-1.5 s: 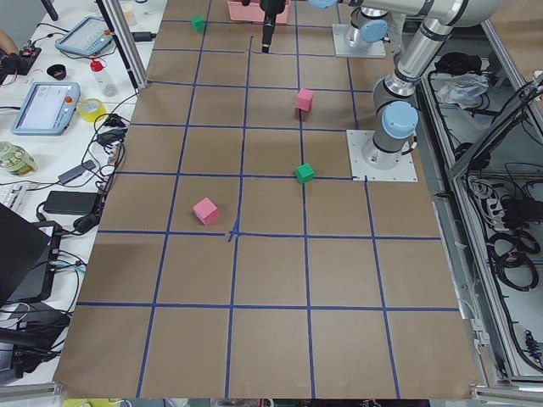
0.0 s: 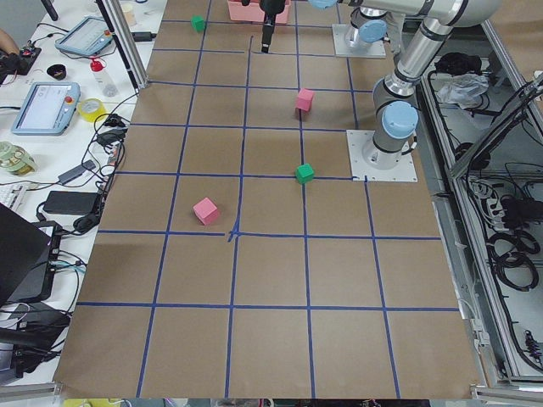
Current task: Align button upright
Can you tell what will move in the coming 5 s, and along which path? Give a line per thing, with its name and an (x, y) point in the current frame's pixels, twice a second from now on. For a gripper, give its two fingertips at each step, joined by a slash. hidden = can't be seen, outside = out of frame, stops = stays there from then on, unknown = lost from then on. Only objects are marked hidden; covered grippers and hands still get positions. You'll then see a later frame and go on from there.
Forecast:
robot's right gripper: outside outside outside outside outside outside outside (254, 1)/outside (255, 4)/outside (258, 9)/(259, 1) (259, 11)/(260, 3)

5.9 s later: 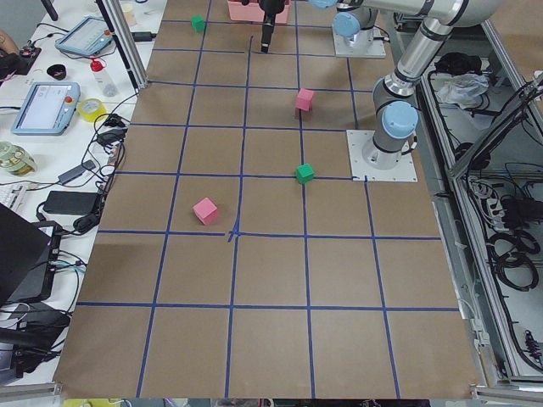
yellow-capped push button: hidden hidden hidden hidden hidden hidden hidden hidden (242, 27) (242, 49) (243, 69)
robot's right gripper: (260, 12)/(261, 4) (258, 11)/(260, 3) (256, 13)/(257, 5) (255, 14)/(256, 8) (256, 13)/(256, 10) (253, 4)/outside outside outside (234, 25)/(235, 21) (232, 53)/(233, 49) (235, 74)/(236, 70)

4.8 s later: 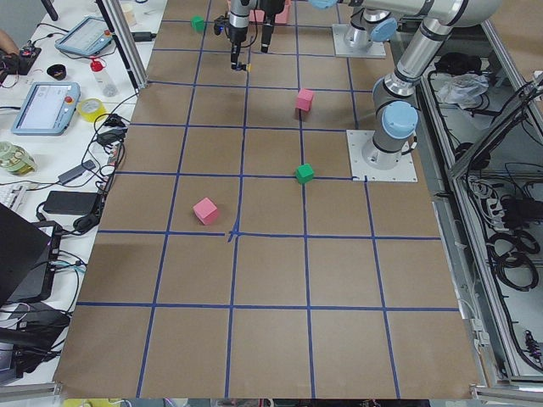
yellow-capped push button: (242, 67) (245, 73) (247, 80) (250, 86) stops
robot's left gripper: (264, 53)/(266, 37) (264, 53)/(266, 37) (264, 53)/(266, 37) (263, 54)/(266, 37) (264, 54)/(266, 37) (264, 54)/(266, 37) (264, 55)/(266, 39) (263, 58)/(265, 42) (255, 65)/(256, 49) (255, 73)/(255, 58) (256, 84)/(257, 69)
robot's right gripper: (233, 68)/(234, 63) (237, 81)/(238, 77) (241, 90)/(242, 85) (243, 91)/(244, 87) (244, 92)/(245, 87) (246, 92)/(248, 85) (245, 83)/(246, 72) (245, 46)/(245, 35) (253, 6)/outside outside outside

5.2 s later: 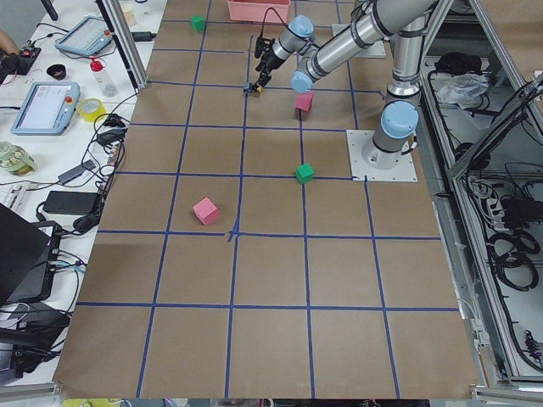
yellow-capped push button: (253, 87) (253, 87) (253, 87) (253, 87) (253, 87) (244, 85) (236, 82) hidden hidden hidden hidden
robot's left gripper: (255, 87)/(256, 72) (254, 92)/(256, 77) (257, 95)/(258, 81) (255, 95)/(257, 84) (254, 93)/(255, 87) (246, 88)/(247, 82) (241, 86)/(241, 80) (256, 78)/(253, 72) (254, 79)/(249, 73) (248, 79)/(243, 74) (249, 81)/(242, 75)

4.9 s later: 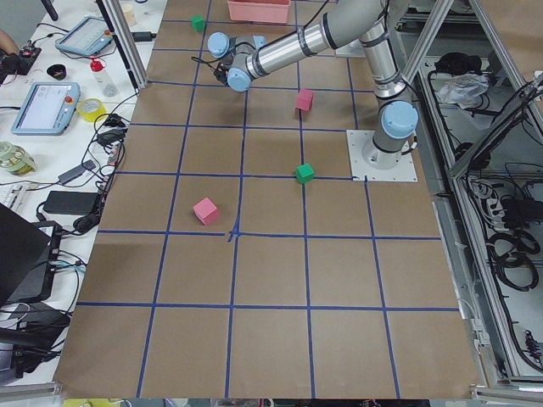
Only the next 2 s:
robot's left gripper: (249, 81)/(243, 75) (250, 80)/(237, 67) (251, 70)/(240, 55) (263, 55)/(259, 38) (273, 47)/(272, 32)

